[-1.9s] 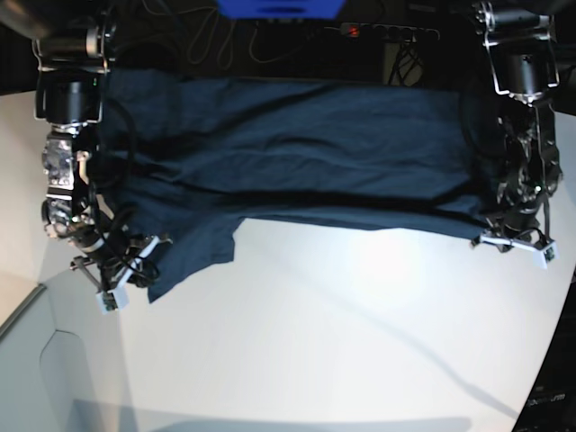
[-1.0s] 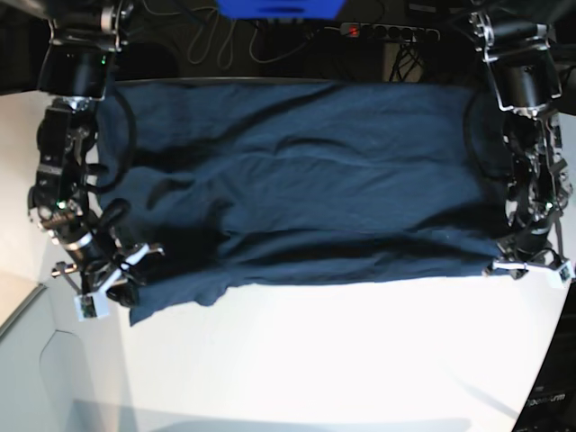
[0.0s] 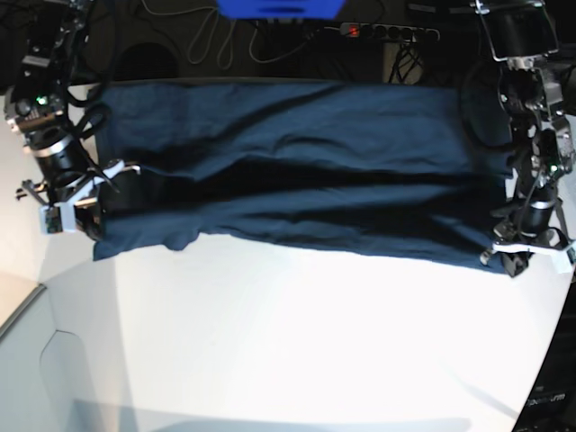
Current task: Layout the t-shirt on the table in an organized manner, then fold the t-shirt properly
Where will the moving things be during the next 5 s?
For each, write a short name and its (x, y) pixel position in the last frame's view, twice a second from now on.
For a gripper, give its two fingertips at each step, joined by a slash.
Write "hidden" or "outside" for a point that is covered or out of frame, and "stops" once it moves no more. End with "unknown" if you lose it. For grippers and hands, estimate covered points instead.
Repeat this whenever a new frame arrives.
dark blue t-shirt: (304, 169) (304, 157) (298, 150) stops
robot's left gripper: (513, 271)/(512, 271) (539, 231)/(538, 231) (531, 192)/(530, 193) (531, 181)/(530, 182) (532, 188)/(532, 188) (523, 165)/(522, 166) (523, 162)/(522, 163) (528, 133)/(506, 156) (526, 132)/(502, 157) (512, 144)/(490, 162) (498, 151)/(496, 153)
robot's right gripper: (100, 237)/(99, 237) (102, 211)/(101, 211) (112, 174)/(111, 174) (115, 174)/(114, 175) (138, 143)/(137, 143) (140, 133)/(139, 133) (135, 129)/(134, 129) (136, 127)/(135, 127) (137, 132)/(136, 132) (137, 133)/(136, 133) (137, 138)/(136, 139)

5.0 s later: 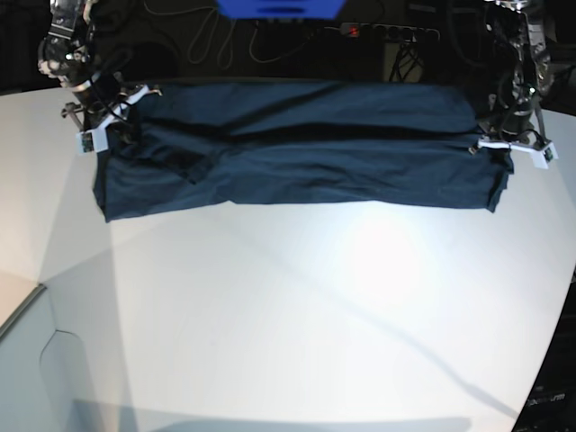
dark blue t-shirt: (297, 146) (275, 149) (250, 149) (240, 148) (236, 148) (234, 147) (232, 147) (232, 147) (232, 147) (233, 147) (238, 150)
robot's left gripper: (498, 151)/(496, 153) (439, 179)/(436, 180) (305, 174)/(301, 174) (274, 164)/(271, 163) (260, 165)/(229, 153) (295, 163)/(264, 148) (247, 145)/(222, 125) (222, 145)/(199, 119) (397, 196)/(366, 185) (418, 179)/(389, 174) (417, 178)/(388, 174)
robot's right gripper: (137, 138)/(136, 139) (149, 138)/(148, 138) (149, 138)/(148, 139) (149, 138)/(148, 138) (152, 138)/(138, 141) (145, 161)/(128, 165) (96, 178)/(79, 178) (103, 162)/(81, 163) (125, 158)/(95, 160) (132, 160)/(106, 161) (133, 161)/(129, 162)

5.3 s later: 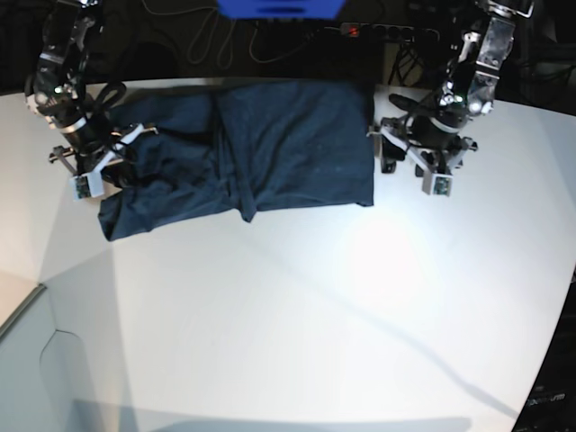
dark blue t-shirt: (241, 152) (268, 151) (302, 151) (306, 150) (307, 149) (310, 149) (313, 150) stops
robot's left gripper: (417, 173)/(389, 169) (411, 172)/(383, 169) (407, 175)/(378, 173) (438, 166)/(410, 166) (501, 170)/(475, 177) (507, 172)/(482, 179) (507, 176)/(481, 183) (510, 180)/(484, 187) (490, 164)/(463, 178) (409, 151)/(380, 162) (390, 146)/(362, 157)
robot's right gripper: (132, 182)/(128, 183) (211, 190)/(205, 194) (329, 162)/(325, 167) (337, 166)/(333, 171) (365, 147)/(343, 178) (282, 185)/(250, 212) (305, 120)/(275, 152) (341, 57)/(324, 98) (289, 145)/(256, 177) (254, 182)/(218, 208) (240, 182)/(203, 206)

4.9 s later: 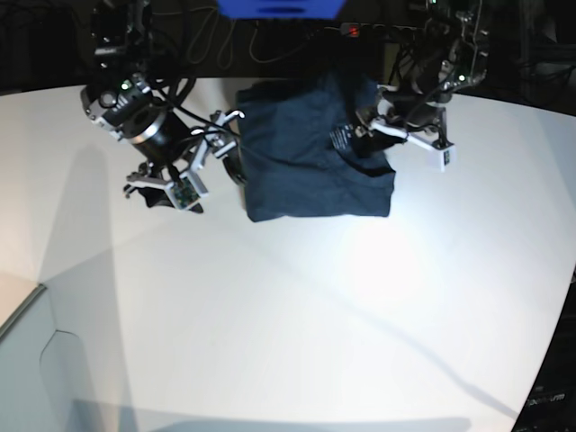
dark blue t-shirt: (315, 149) (320, 152) (293, 182) (222, 168) (218, 175) (218, 175) (218, 175) (218, 175) (221, 171) stops
robot's left gripper: (391, 142)/(362, 153) (374, 162)/(370, 163) (330, 224)/(326, 224) (224, 222)/(222, 219) (220, 246)/(207, 219) (311, 342)/(285, 324) (502, 221)/(477, 224) (499, 187)/(474, 190) (497, 169)/(472, 171) (496, 165)/(471, 167) (494, 148)/(468, 148)
robot's right gripper: (241, 182)/(204, 206) (228, 187)/(191, 209) (179, 206)/(140, 222) (114, 200)/(76, 206) (113, 189)/(75, 192) (124, 193)/(123, 193) (228, 133)/(227, 134) (251, 134)/(251, 134) (247, 165)/(247, 165) (269, 164)/(268, 164) (246, 194)/(245, 195)

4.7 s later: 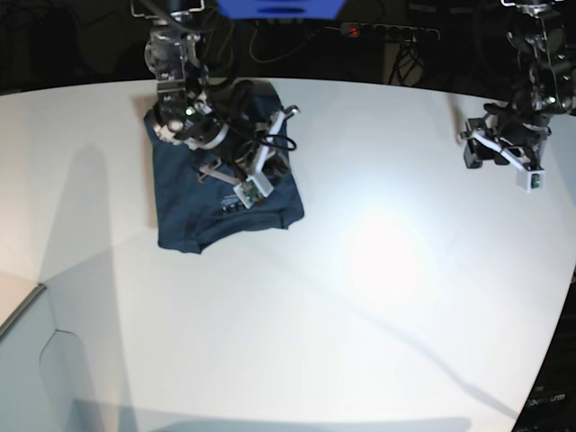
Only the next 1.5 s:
robot's left gripper: (495, 162)/(470, 164) (487, 125)/(478, 124) (438, 29)/(438, 29) (391, 21)/(391, 21)
robot's right gripper: (285, 169)/(284, 170) (167, 163)/(167, 163) (144, 27)/(144, 27) (174, 11)/(173, 11)

